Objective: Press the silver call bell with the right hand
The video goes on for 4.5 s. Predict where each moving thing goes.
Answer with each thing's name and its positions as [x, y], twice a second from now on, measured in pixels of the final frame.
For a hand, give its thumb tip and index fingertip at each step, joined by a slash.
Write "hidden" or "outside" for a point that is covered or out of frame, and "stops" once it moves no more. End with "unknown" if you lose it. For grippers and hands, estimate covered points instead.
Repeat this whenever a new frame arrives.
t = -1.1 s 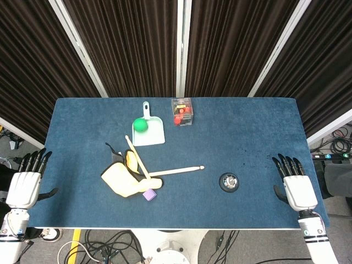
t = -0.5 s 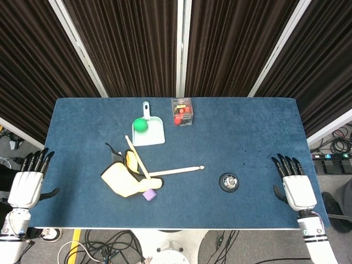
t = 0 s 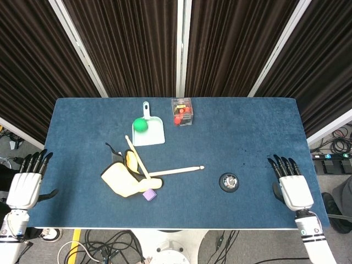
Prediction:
left robot hand: [58, 190]/[52, 153] [58, 190]/[52, 153] [54, 191]/[48, 153] [54, 190]/[48, 153] [53, 190]/[46, 153] [52, 191]/[45, 153] stops
right robot hand: [274, 184]/[268, 159] [263, 190]/[250, 168] [250, 198]/[233, 177] [249, 197]/[233, 178] [248, 196]/[233, 176] [246, 196]/[232, 178] [246, 197]/[232, 178] [246, 196]/[232, 177] [247, 196]/[233, 176] [246, 199]/[233, 179]

